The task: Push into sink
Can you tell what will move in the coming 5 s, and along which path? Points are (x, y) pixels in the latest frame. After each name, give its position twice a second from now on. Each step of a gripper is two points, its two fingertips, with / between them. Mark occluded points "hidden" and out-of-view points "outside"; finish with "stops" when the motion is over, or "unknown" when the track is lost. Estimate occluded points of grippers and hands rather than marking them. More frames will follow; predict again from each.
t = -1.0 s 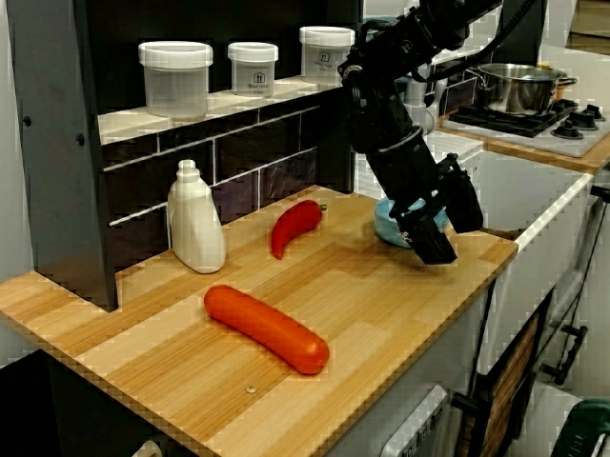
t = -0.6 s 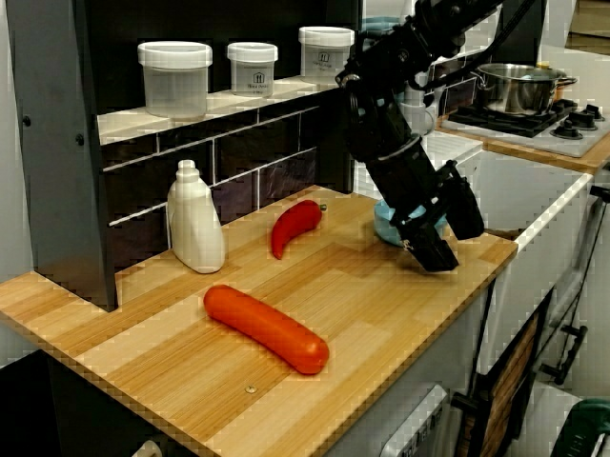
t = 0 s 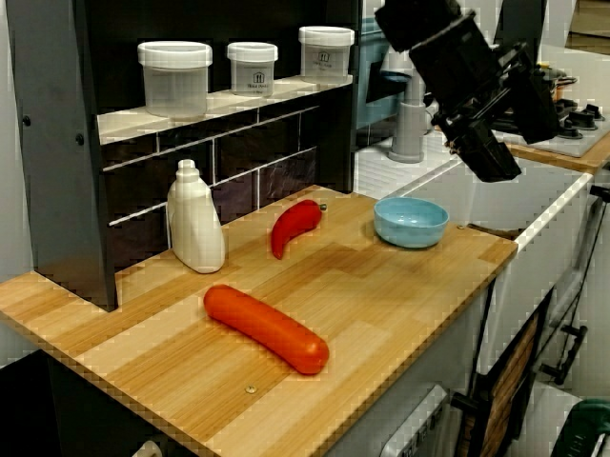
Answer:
black robot gripper: (503, 177)/(542, 138) (471, 185)/(507, 151) (439, 194)/(472, 163) (432, 196)/(463, 168) (442, 194)/(471, 166) (453, 192)/(479, 165) (448, 191)/(474, 165) (439, 190)/(466, 165) (429, 194)/(457, 170) (418, 209)/(447, 186) (408, 228)/(435, 205)

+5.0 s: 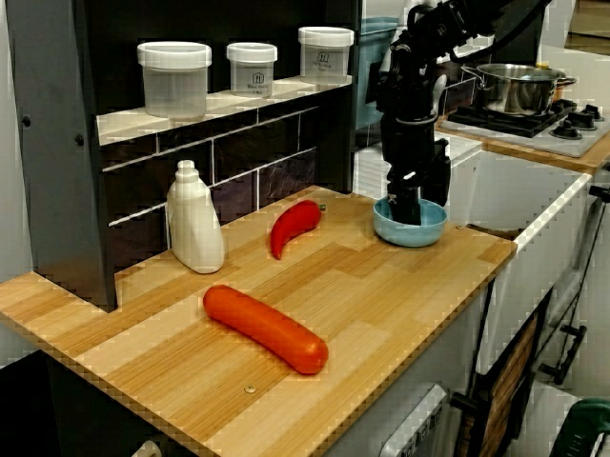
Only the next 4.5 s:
black robot gripper: (408, 228)/(435, 205) (450, 205)/(470, 183) (491, 182)/(505, 161) (508, 172)/(519, 152) stops

